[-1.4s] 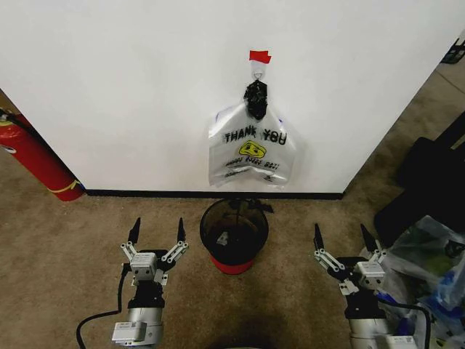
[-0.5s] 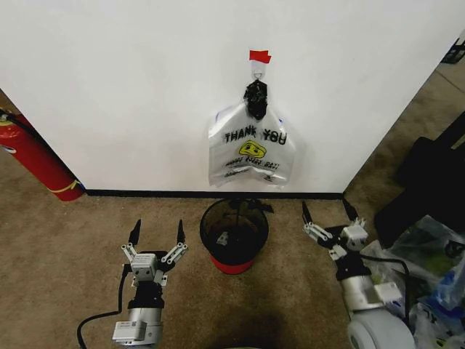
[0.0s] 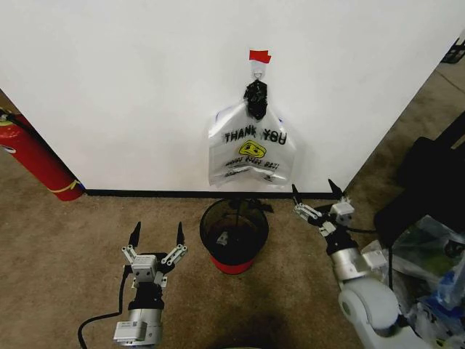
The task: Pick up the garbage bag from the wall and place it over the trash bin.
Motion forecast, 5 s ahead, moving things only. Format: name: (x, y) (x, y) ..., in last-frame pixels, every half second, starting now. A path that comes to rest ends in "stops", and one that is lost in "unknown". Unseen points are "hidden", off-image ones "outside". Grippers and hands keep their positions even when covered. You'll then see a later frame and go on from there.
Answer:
translucent plastic bag with blue handles: (251, 147) (251, 147) (251, 147) (251, 147) (251, 147) (251, 147) (251, 147) (251, 148) (256, 149) (263, 150) (270, 152)
robot's right gripper: (315, 189) (303, 171) (279, 150) (267, 131) (259, 124) (252, 118) (252, 116) (255, 119) (263, 152) (273, 182) (287, 206)

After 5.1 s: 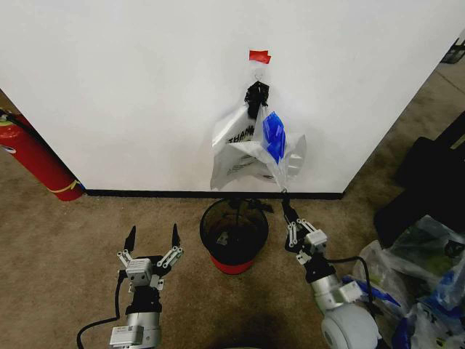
translucent plastic bag with blue handles: (271, 152) (280, 165) (289, 178) (288, 177) (285, 172) (267, 160) (268, 160) (270, 160) (270, 160) (269, 160) (264, 162)
robot's left gripper: (154, 233) (153, 233) (155, 234) (156, 235) (160, 228) (211, 187) (270, 179) (274, 167) (272, 165) (267, 164) (259, 168)
robot's right gripper: (288, 211) (301, 233) (307, 258) (314, 268) (314, 239) (298, 210) (302, 210) (308, 210) (310, 208) (313, 206) (323, 216)

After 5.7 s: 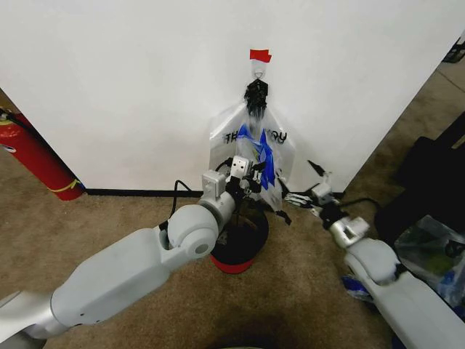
translucent plastic bag with blue handles: (262, 163) (262, 162) (262, 164) (264, 165) (262, 170) (256, 179) (252, 191) (248, 204) (243, 211) (235, 212) (228, 212)
robot's left gripper: (262, 166) (264, 163) (260, 167) (245, 169) (229, 167) (214, 194) (205, 205) (194, 201) (201, 175) (192, 181) (194, 213)
robot's right gripper: (297, 175) (275, 166) (278, 164) (292, 166) (309, 173) (302, 204) (299, 208) (286, 220) (295, 184) (271, 190) (263, 214)

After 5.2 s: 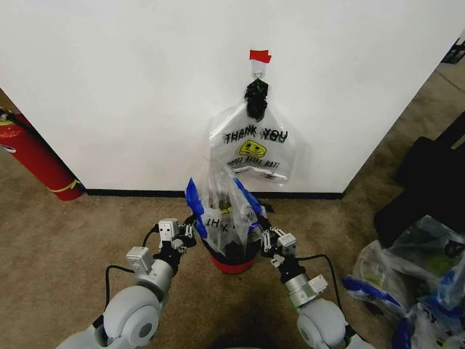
translucent plastic bag with blue handles: (225, 212) (223, 217) (233, 222) (238, 226) (240, 229) (238, 232) (238, 234) (237, 232) (238, 230) (235, 231) (234, 231)
robot's left gripper: (194, 218) (188, 218) (199, 224) (191, 232) (191, 244) (190, 252) (193, 254) (190, 248) (192, 242) (189, 250) (187, 248)
robot's right gripper: (261, 220) (252, 235) (275, 231) (290, 240) (290, 254) (289, 254) (288, 252) (281, 245) (284, 239) (283, 240) (287, 241)

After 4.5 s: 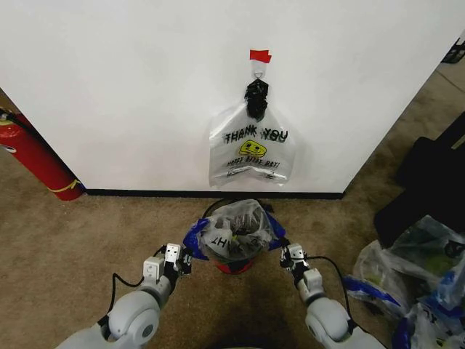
translucent plastic bag with blue handles: (235, 231) (234, 231) (232, 231) (232, 231) (232, 231) (232, 231) (231, 230) (229, 222) (226, 215) (224, 216) (226, 228)
black mesh trash bin with red base: (234, 236) (234, 236) (234, 236) (234, 236) (234, 236) (234, 236) (233, 234) (230, 224) (226, 214) (221, 215) (220, 227)
robot's left gripper: (189, 250) (187, 248) (190, 235) (195, 196) (204, 190) (211, 200) (216, 199) (221, 203) (205, 191) (192, 200) (189, 218)
robot's right gripper: (283, 240) (287, 241) (301, 232) (312, 229) (336, 244) (339, 238) (340, 237) (338, 236) (332, 231) (329, 230) (323, 233)

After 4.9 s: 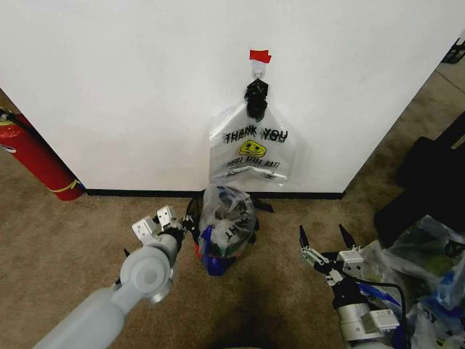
translucent plastic bag with blue handles: (226, 226) (227, 236) (228, 238) (229, 240) (230, 242) (230, 242) (230, 242) (229, 242) (228, 242) (229, 232) (232, 223)
black mesh trash bin with red base: (219, 225) (221, 236) (222, 236) (224, 237) (225, 237) (225, 237) (225, 237) (223, 237) (221, 238) (221, 230) (221, 221)
robot's left gripper: (189, 214) (191, 230) (194, 236) (195, 205) (200, 191) (204, 200) (204, 201) (204, 203) (204, 205) (209, 209) (225, 215)
robot's right gripper: (324, 233) (320, 233) (318, 232) (307, 227) (281, 218) (260, 223) (254, 227) (251, 232) (250, 232) (251, 227) (256, 217)

